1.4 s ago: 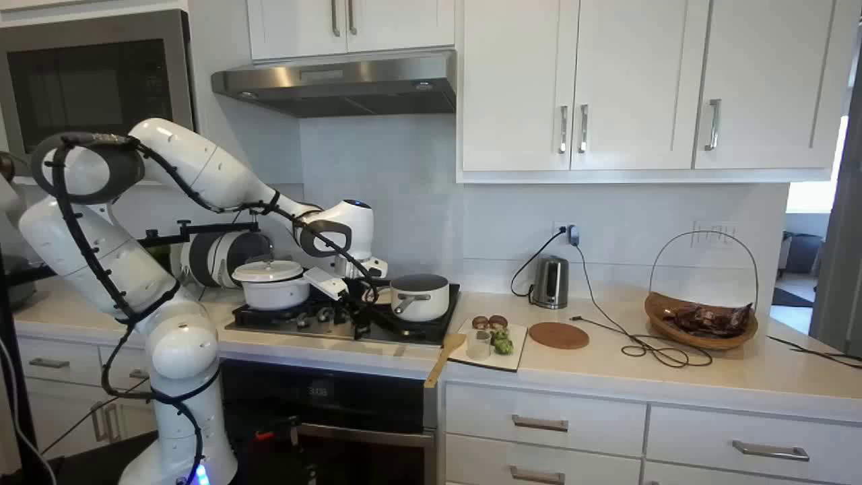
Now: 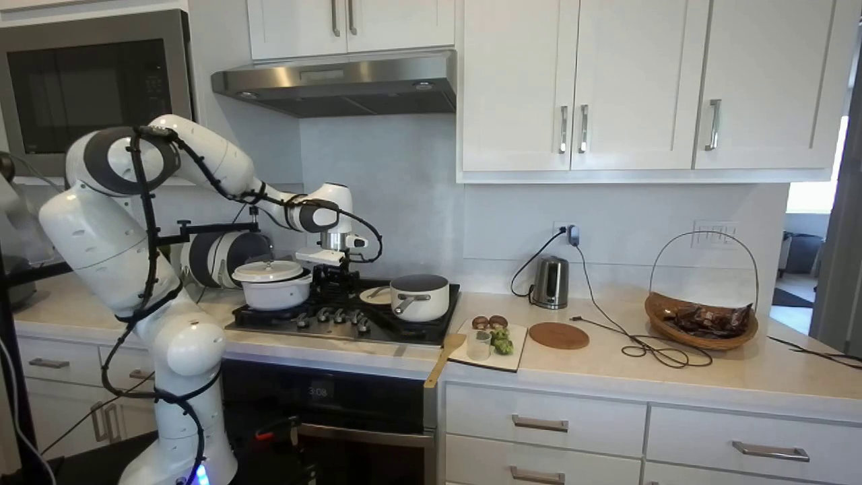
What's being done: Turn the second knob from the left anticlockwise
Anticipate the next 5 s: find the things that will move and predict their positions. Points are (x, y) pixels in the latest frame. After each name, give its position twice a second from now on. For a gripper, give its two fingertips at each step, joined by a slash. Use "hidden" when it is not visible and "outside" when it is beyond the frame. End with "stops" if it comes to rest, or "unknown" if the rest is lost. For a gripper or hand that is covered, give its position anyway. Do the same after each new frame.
gripper: (349, 305)/(325, 300) (342, 300)/(317, 297) (336, 297)/(310, 295) (333, 297)/(307, 295) (328, 300)/(303, 298) (330, 301)/(306, 299) (331, 304)/(308, 301) (330, 309)/(307, 306) (333, 310)/(310, 309) (329, 313)/(318, 312) (326, 313)/(322, 313)

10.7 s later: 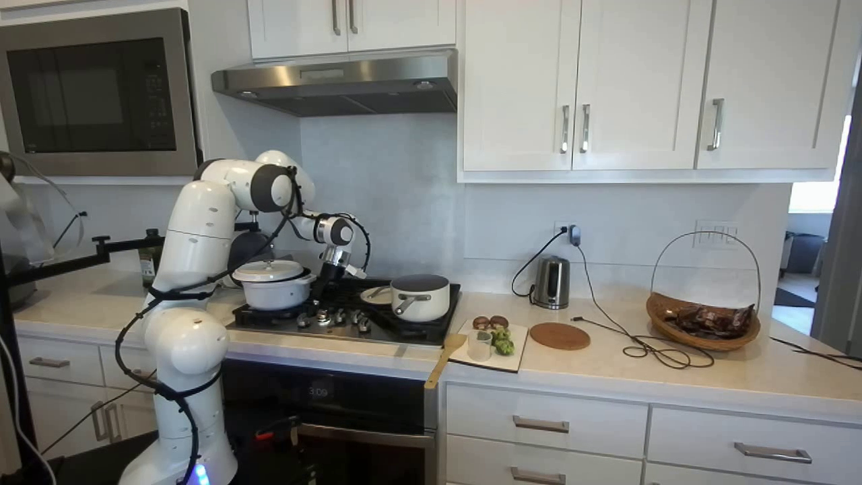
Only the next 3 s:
gripper: (324, 312)/(316, 313) (319, 310)/(311, 306) (320, 302)/(310, 299) (328, 283)/(312, 284) (335, 269)/(313, 271) (340, 264)/(315, 267) (340, 264)/(315, 267)

